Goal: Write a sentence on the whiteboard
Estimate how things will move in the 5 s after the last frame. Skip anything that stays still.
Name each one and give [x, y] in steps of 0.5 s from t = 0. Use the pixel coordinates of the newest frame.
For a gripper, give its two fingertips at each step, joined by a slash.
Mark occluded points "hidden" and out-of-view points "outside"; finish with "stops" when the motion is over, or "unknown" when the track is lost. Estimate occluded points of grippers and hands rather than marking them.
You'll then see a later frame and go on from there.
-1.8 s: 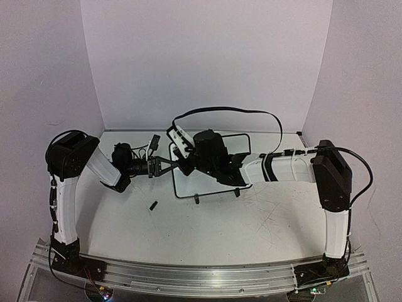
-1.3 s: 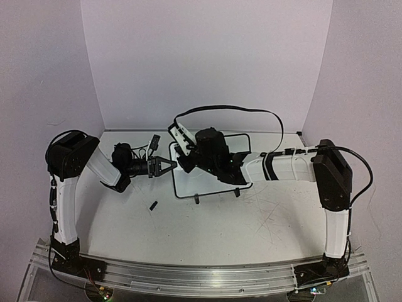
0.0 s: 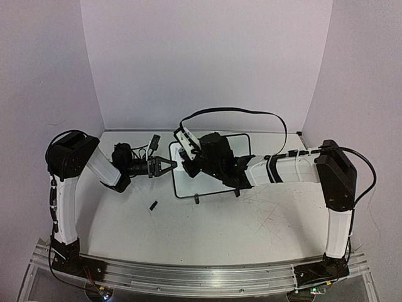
blue marker: [182, 154] [182, 154] [185, 147] [186, 147] [188, 148] [189, 148] [189, 148] [190, 148] stops
right gripper: [180, 154]/[183, 151] [180, 154]/[183, 150] [182, 143]/[185, 140] [184, 144]/[187, 141] [185, 145]/[189, 142] [187, 146]/[190, 143] [187, 147]/[190, 143] [187, 147]/[190, 144] stops

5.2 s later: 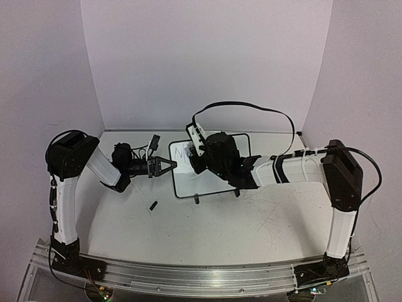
blue marker: [192, 151] [191, 149] [190, 151] [200, 146] [196, 144] [195, 146] [195, 151] [196, 154] [198, 148] [202, 150] [201, 151]
right gripper: [189, 150]/[192, 147] [188, 147]/[192, 144] [187, 150]/[190, 147] [198, 145]/[201, 141] [193, 143]/[197, 140] [193, 145]/[197, 142] [193, 149]/[197, 146] [193, 153]/[197, 150] [196, 146]/[200, 143] [200, 149]/[203, 146] [199, 150]/[203, 147]

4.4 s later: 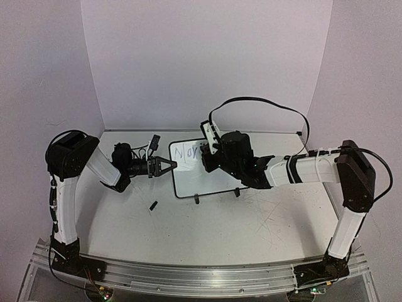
blue marker: [202, 150] [201, 151] [203, 149] [203, 146] [203, 145] [207, 149] [211, 150] [217, 147] [223, 147] [220, 148] [221, 145]
right gripper: [200, 148]/[203, 146] [199, 150]/[202, 147] [201, 148]/[205, 146] [201, 145]/[204, 142] [201, 143]/[205, 141] [205, 148]/[209, 145] [209, 149]/[212, 146] [214, 146]/[217, 143] [220, 147]/[223, 144] [217, 148]/[220, 145] [219, 145]/[222, 142]

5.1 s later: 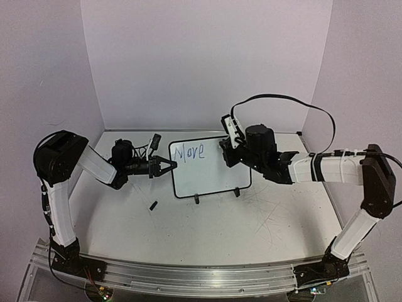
blue marker: [222, 145] [218, 143] [198, 159] [190, 167] [190, 167] [191, 166] [192, 166] [202, 156] [217, 139] stops
right gripper: [219, 144]/[222, 142] [215, 143]/[219, 140] [195, 160]/[198, 157] [187, 168]/[189, 165] [187, 167]/[190, 163] [188, 166]/[190, 163] [188, 166]/[191, 162] [199, 156]/[202, 153] [215, 138]/[218, 136] stops

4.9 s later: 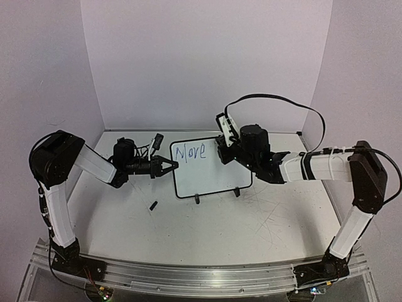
blue marker: [218, 141] [215, 142] [215, 149] [214, 153] [215, 146] [216, 146] [221, 143] [221, 145] stops
right gripper: [215, 140]/[219, 138] [213, 141]/[216, 138] [212, 148]/[216, 145] [212, 152]/[215, 149] [212, 146]/[215, 143] [214, 145]/[217, 142] [219, 142]/[222, 140] [218, 145]/[221, 142] stops

